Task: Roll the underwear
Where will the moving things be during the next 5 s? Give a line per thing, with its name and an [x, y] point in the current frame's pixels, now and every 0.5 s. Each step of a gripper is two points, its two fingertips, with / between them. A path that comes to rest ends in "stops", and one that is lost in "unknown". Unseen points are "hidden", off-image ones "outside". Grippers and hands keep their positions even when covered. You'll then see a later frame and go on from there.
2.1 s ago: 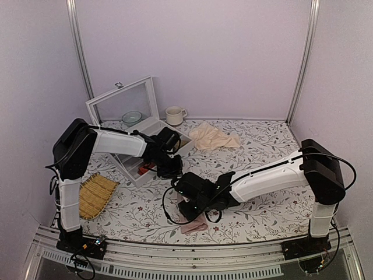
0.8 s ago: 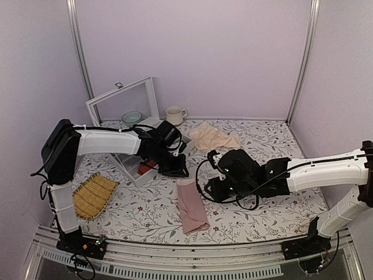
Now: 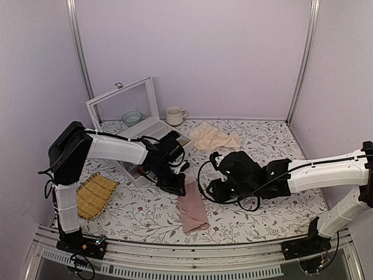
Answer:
pink underwear with cream waistband: [191, 202] [191, 202] [190, 200] [190, 199] [190, 196] [196, 191] [200, 188] [200, 188] [200, 188] [203, 182] [202, 178]
robot's left gripper: [181, 195]/[185, 196] [180, 175]/[187, 176] [157, 157]/[165, 156] [155, 159]/[163, 158] [155, 159]/[163, 158] [157, 159]/[164, 158] [159, 158]/[167, 156] [159, 156]/[167, 154] [161, 153]/[169, 151] [161, 154]/[169, 152] [166, 154]/[174, 152]
robot's right gripper: [207, 190]/[214, 187] [198, 198]/[204, 196] [180, 216]/[182, 215] [181, 225]/[183, 224] [188, 225]/[190, 224] [202, 216]/[204, 216] [219, 209]/[222, 208] [208, 210]/[211, 209] [210, 216]/[212, 216] [222, 195]/[224, 195] [226, 179]/[229, 179]

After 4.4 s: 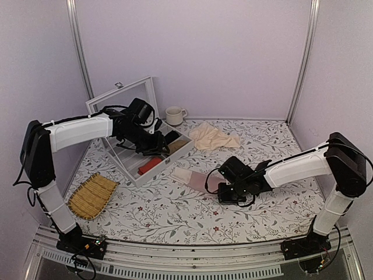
pink underwear with cream waistband: [203, 182] [202, 178] [202, 175] [202, 174] [202, 177] [205, 184] [206, 188] [209, 189] stops
robot's left gripper: [161, 153]/[169, 152] [164, 154]/[172, 152] [181, 161]/[188, 161] [179, 165]/[185, 166] [178, 175]/[183, 176] [185, 198]/[190, 200] [182, 192]/[189, 194] [177, 180]/[184, 182] [175, 174]/[182, 176] [174, 173]/[181, 174] [169, 167]/[177, 168]
robot's right gripper: [220, 198]/[222, 198] [226, 179]/[228, 180] [226, 179]/[228, 180] [226, 180]/[228, 180] [226, 179]/[228, 180] [225, 176]/[227, 176] [213, 166]/[215, 166] [222, 175]/[225, 175] [228, 167]/[231, 167] [234, 173]/[236, 173] [230, 176]/[233, 176]

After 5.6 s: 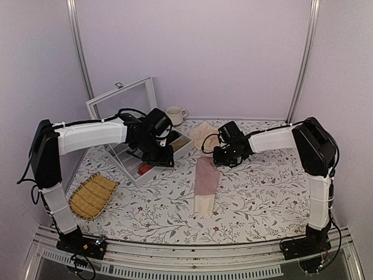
robot's left gripper: [164, 165]/[173, 166] [176, 166]/[185, 165] [185, 175]/[194, 174] [182, 178]/[191, 177] [181, 178]/[190, 177] [180, 182]/[188, 180] [178, 180]/[186, 179] [177, 180]/[185, 178] [176, 176]/[184, 175] [175, 182]/[183, 180] [177, 184]/[184, 182]
robot's right gripper: [215, 160]/[217, 161] [224, 168]/[231, 168] [221, 181]/[230, 179] [212, 194]/[222, 187] [205, 205]/[214, 196] [199, 215]/[207, 205] [195, 215]/[201, 206] [194, 209]/[194, 209] [195, 212]/[195, 211] [197, 208]/[197, 208] [195, 199]/[196, 199]

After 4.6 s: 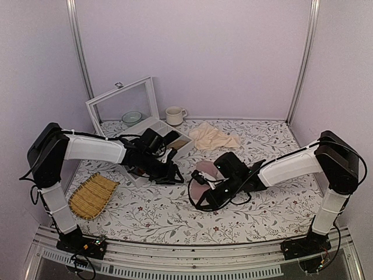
robot's left gripper: [176, 183]/[183, 181] [177, 184]/[184, 182] [177, 184]/[185, 183] [178, 185]/[186, 184] [180, 190]/[187, 191] [183, 193]/[190, 194] [185, 194]/[191, 196] [188, 195]/[193, 197] [191, 196]/[191, 196] stops
robot's right gripper: [197, 207]/[197, 207] [195, 198]/[195, 198] [197, 200]/[198, 200] [198, 199]/[198, 199] [195, 194]/[195, 194] [196, 195]/[196, 195] [196, 195]/[196, 195] [196, 196]/[196, 196] [196, 195]/[197, 195] [195, 194]/[199, 194] [199, 181]/[204, 180]

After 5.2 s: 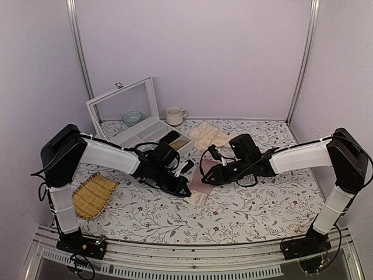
robot's left gripper: [190, 195]/[190, 195] [189, 196]/[189, 196] [189, 195]/[189, 195] [189, 196]/[189, 196] [189, 196]/[189, 196] [189, 196]/[189, 196] [188, 195]/[188, 195] [186, 194]/[186, 194] [183, 193]/[188, 193] [183, 178]/[189, 177] [182, 180]/[188, 180]
robot's right gripper: [203, 180]/[208, 180] [194, 189]/[201, 184] [191, 199]/[197, 192] [191, 209]/[195, 201] [191, 210]/[196, 203] [191, 207]/[196, 199] [192, 206]/[196, 199] [192, 201]/[193, 200] [190, 201]/[191, 201] [193, 203]/[193, 202] [200, 199]/[200, 199]

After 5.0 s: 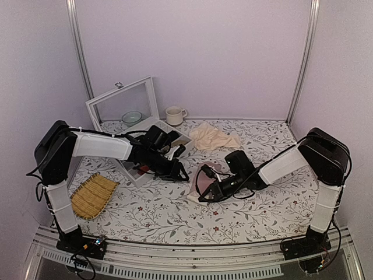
robot's left gripper: [182, 179]/[188, 179] [181, 184]/[187, 184] [182, 184]/[188, 184] [182, 193]/[186, 194] [184, 195]/[190, 200] [187, 197]/[193, 202] [190, 195]/[196, 200] [191, 196]/[197, 200] [191, 196]/[197, 201] [188, 191]/[200, 200] [188, 195]/[194, 199]

